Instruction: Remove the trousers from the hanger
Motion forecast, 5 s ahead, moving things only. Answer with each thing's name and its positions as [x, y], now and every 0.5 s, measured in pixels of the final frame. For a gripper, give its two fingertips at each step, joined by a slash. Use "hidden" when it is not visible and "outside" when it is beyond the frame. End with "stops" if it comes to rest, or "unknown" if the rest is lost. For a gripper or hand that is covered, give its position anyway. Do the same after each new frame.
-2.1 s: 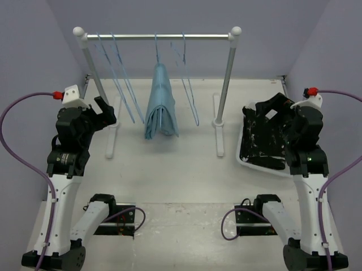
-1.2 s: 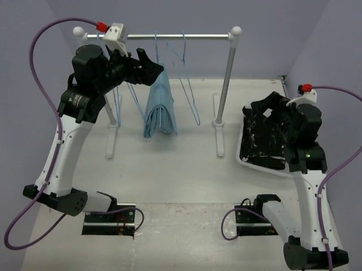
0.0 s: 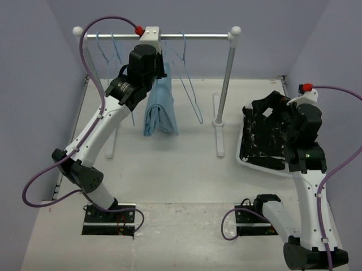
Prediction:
light blue trousers: [161, 104] [164, 98] [161, 93] [153, 117] [160, 124] [159, 121] [158, 120] [155, 120] [151, 119] [155, 117] [160, 113]
blue wire hanger: [159, 79] [153, 77] [146, 76] [142, 100] [145, 108] [145, 108] [144, 108] [142, 107] [141, 106] [141, 106] [143, 108]
empty blue wire hanger: [186, 79] [189, 78] [186, 78] [192, 78] [188, 74] [189, 79] [187, 79] [186, 78] [186, 78] [186, 78] [195, 77]
robot's left gripper: [160, 63]/[162, 63] [166, 63]/[166, 63] [152, 51]/[152, 51] [146, 82]/[146, 82] [145, 85]/[145, 85] [146, 84]/[146, 84] [144, 84]/[144, 84] [142, 83]/[143, 83] [141, 81]/[142, 81] [140, 81]/[140, 81] [138, 88]/[138, 88]
robot's right gripper: [254, 101]/[273, 109] [252, 101]/[272, 108] [245, 104]/[264, 106] [220, 121]/[237, 113] [199, 150]/[212, 127] [156, 147]/[170, 128] [146, 138]/[161, 122] [147, 146]/[159, 127] [150, 151]/[162, 131] [155, 128]/[156, 127] [162, 111]/[164, 109]

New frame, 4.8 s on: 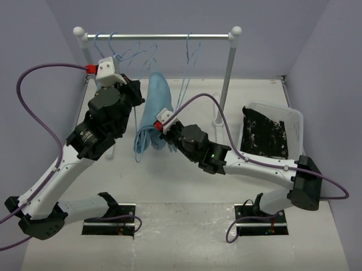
light blue trousers: [158, 115] [166, 107] [176, 117] [262, 96] [316, 77] [277, 104] [272, 134] [265, 136] stops
blue wire hanger: [141, 106] [146, 114] [143, 128] [144, 131] [147, 130] [147, 130] [147, 130] [148, 129] [148, 125] [148, 117] [150, 86]
empty blue wire hanger: [187, 78] [211, 74] [222, 76] [221, 73] [217, 73] [213, 60] [218, 79] [220, 67] [221, 77] [219, 67] [219, 78]
robot's left gripper: [138, 81]/[138, 81] [145, 93]/[145, 93] [139, 108]/[139, 108] [141, 113]/[141, 113] [146, 109]/[146, 109] [146, 109]/[146, 109] [146, 109]/[146, 109] [148, 109]/[148, 109] [147, 105]/[148, 105] [151, 99]/[151, 99] [154, 61]/[154, 61]
robot's right gripper: [159, 121]/[161, 119] [169, 96]/[171, 94] [175, 100]/[176, 99] [286, 75]/[288, 73] [344, 46]/[348, 47] [294, 90]/[296, 90] [292, 121]/[295, 122] [281, 125]/[283, 126] [271, 127]/[279, 131] [277, 109]/[296, 122] [269, 99]/[289, 112]

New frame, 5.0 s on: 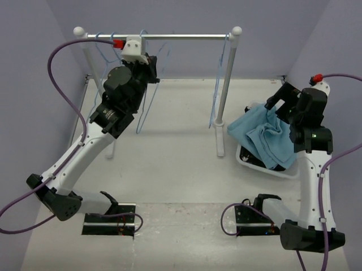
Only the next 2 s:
blue wire hanger: [150, 84] [156, 80] stops
empty blue wire hanger: [219, 79] [223, 75] [219, 79] [224, 71] [219, 79]
robot's left gripper: [155, 57]/[155, 57] [162, 50]/[162, 50] [146, 59]/[171, 61] [125, 103]/[147, 101] [119, 130]/[140, 127]
robot's right gripper: [269, 100]/[289, 112] [269, 101]/[289, 113] [270, 100]/[291, 112] [266, 110]/[285, 121] [262, 120]/[281, 132]

